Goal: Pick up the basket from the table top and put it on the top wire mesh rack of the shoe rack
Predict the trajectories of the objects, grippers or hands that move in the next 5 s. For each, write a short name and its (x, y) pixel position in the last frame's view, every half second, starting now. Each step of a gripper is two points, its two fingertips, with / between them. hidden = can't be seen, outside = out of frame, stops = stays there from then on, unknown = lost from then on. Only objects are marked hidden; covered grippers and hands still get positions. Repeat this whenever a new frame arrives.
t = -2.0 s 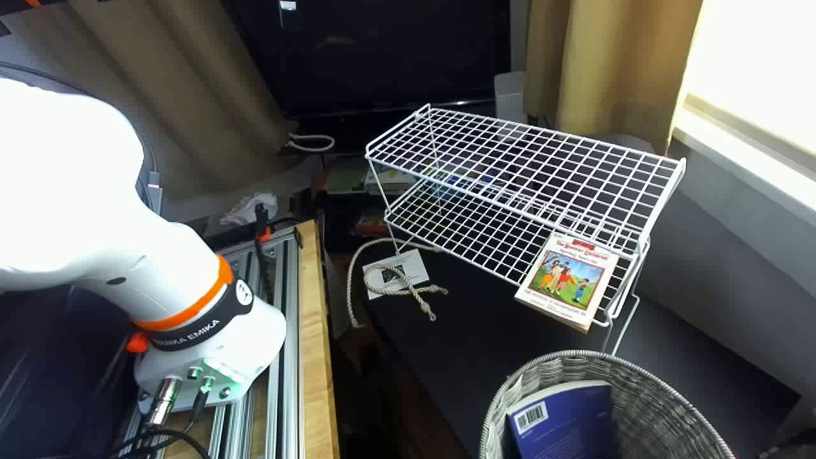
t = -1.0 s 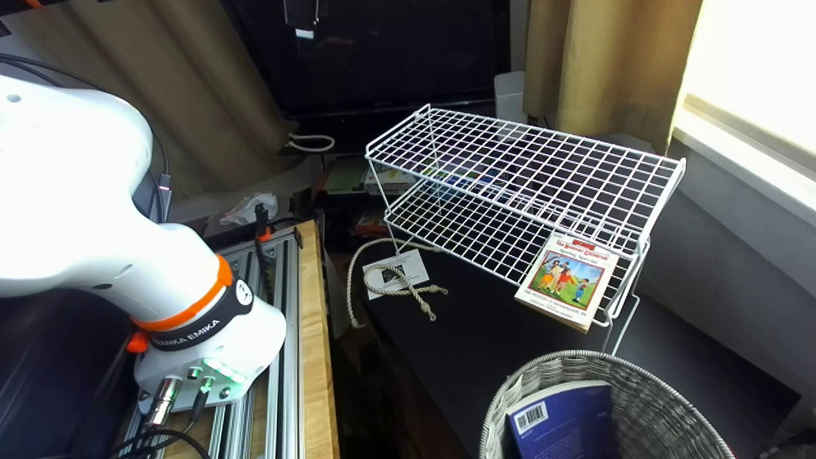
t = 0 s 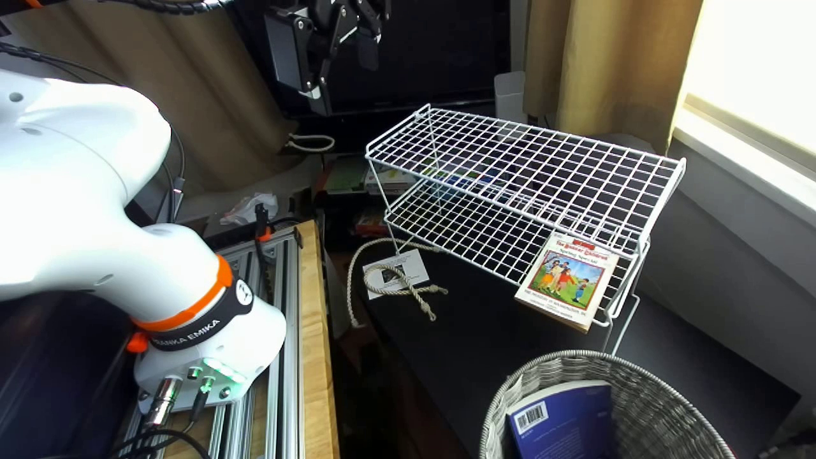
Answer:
gripper: (324, 114)/(367, 72) (322, 195)/(392, 155) (352, 295)/(437, 245) (363, 321)/(452, 270) (389, 344)/(478, 300) (438, 380)/(519, 347) (450, 402)/(526, 380) (451, 416)/(523, 406) (453, 420)/(524, 412) (446, 433)/(514, 429) (462, 444)/(529, 441)

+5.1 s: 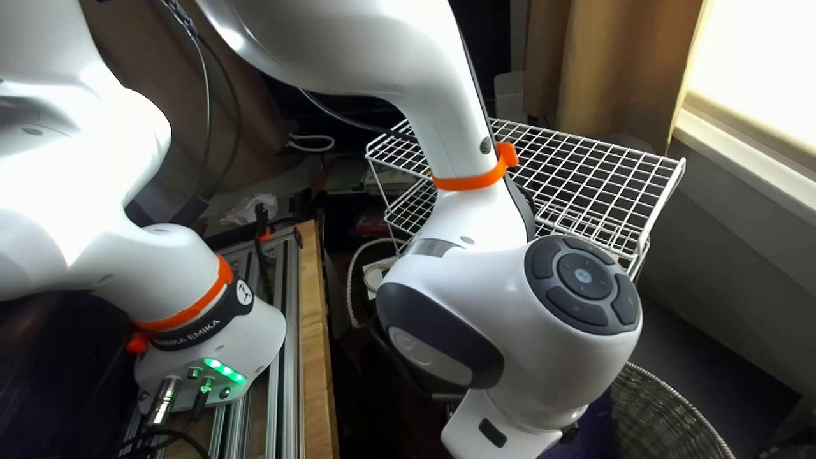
grey wicker basket: (604, 445) (609, 445) (617, 446) (625, 448) (633, 450) (641, 452) (654, 452) (676, 446) (680, 446) (698, 443) (737, 431)
gripper: (464, 445)/(530, 442) (479, 455)/(517, 455) outside outside outside outside outside outside outside outside outside

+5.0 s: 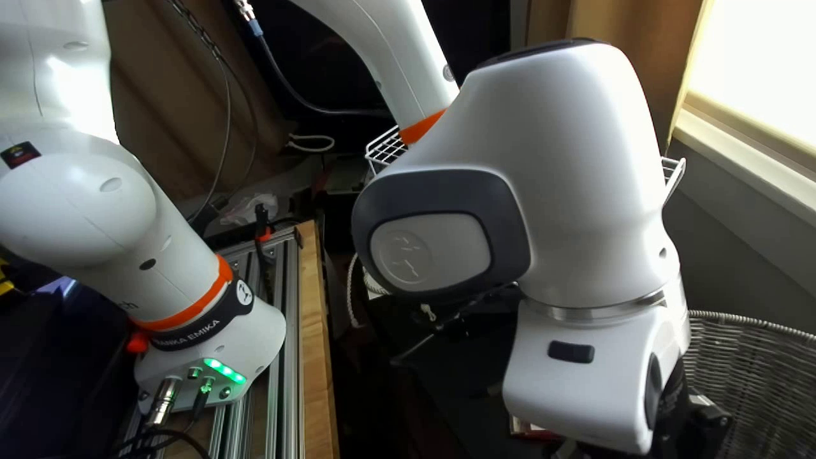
grey wicker basket: (737, 431) (767, 403) (781, 376) (784, 353) (783, 330) (776, 284) (770, 247) (760, 205) (742, 159) (702, 123) (648, 95)
gripper: outside outside/(683, 456) (697, 420)/(706, 413) (733, 384)/(742, 376) (759, 329)/(768, 321) (780, 253)/(789, 244) (793, 210)/(803, 200) (803, 150)/(814, 138) (776, 85)/(785, 73) (715, 60)/(721, 49) (652, 47)/(656, 37)

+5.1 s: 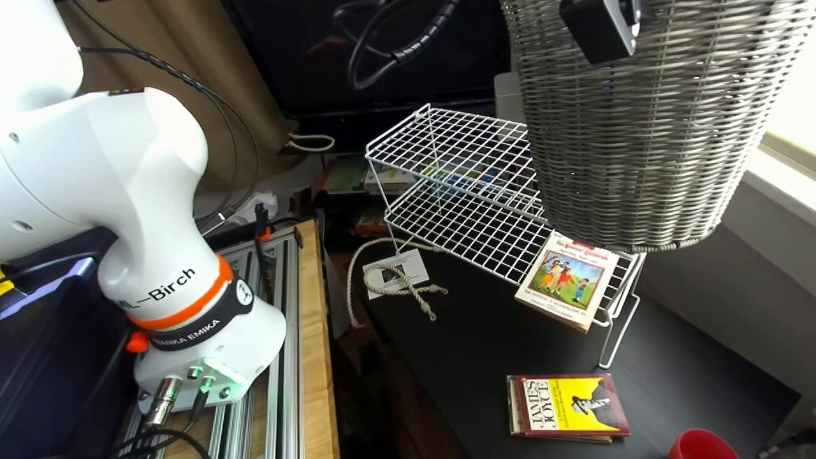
grey wicker basket: (641, 92) (616, 87) (590, 83) (568, 80) (589, 91) (602, 100) stops
gripper: (641, 48)/(644, 38) (579, 51)/(580, 43) (562, 46)/(562, 37) (578, 52)/(579, 43) (615, 72)/(615, 64) (644, 94)/(644, 80) (662, 110)/(660, 54) (668, 103)/(663, 32) (668, 95)/(661, 25) (668, 71)/outside (628, 54)/outside

